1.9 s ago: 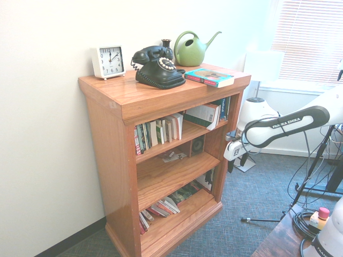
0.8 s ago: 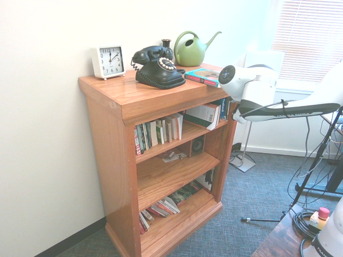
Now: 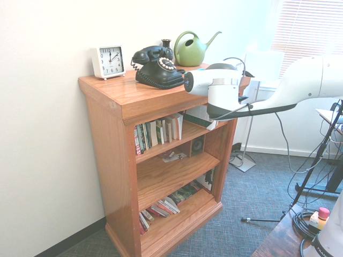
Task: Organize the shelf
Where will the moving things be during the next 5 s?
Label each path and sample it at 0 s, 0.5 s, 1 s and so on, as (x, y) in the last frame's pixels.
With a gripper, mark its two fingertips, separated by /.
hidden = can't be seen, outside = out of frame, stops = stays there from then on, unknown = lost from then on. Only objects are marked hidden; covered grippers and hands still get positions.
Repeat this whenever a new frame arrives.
teal and red paperback book: (209, 78) (209, 78) (209, 78) (209, 78) (209, 78) (209, 78) (209, 77) (210, 75) (214, 75) (226, 82) (239, 89)
robot gripper: (248, 97)/(254, 77) (238, 95)/(242, 75) (234, 95)/(238, 74) (231, 93)/(235, 73) (231, 89)/(234, 69) (229, 87)/(233, 68) (229, 83)/(231, 71) (230, 80)/(231, 73) (232, 81)/(234, 74) (241, 91)/(244, 86) (250, 101)/(255, 98)

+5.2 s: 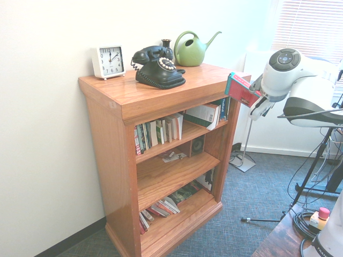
teal and red paperback book: (244, 92) (237, 104) (231, 111) (226, 118) (219, 125) (213, 128) (208, 129) (202, 130) (198, 128) (196, 128) (195, 129)
robot gripper: (254, 105)/(259, 102) (247, 118)/(252, 116) (241, 124)/(246, 122) (235, 130)/(241, 129) (229, 138)/(234, 136) (223, 140)/(229, 138) (218, 142)/(223, 140) (212, 142)/(217, 140) (206, 141)/(211, 138) (203, 140)/(209, 138) (202, 141)/(207, 139)

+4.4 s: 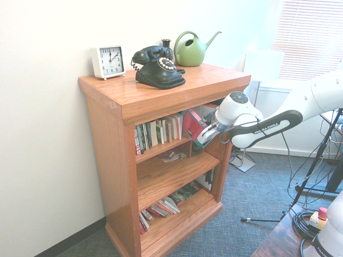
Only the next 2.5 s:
teal and red paperback book: (196, 127) (195, 128) (194, 129) (191, 128) (189, 126) (188, 125)
robot gripper: (204, 140)/(209, 138) (202, 141)/(208, 139) (198, 141)/(204, 139) (194, 140)/(199, 138) (191, 139)/(197, 137) (192, 142)/(203, 135)

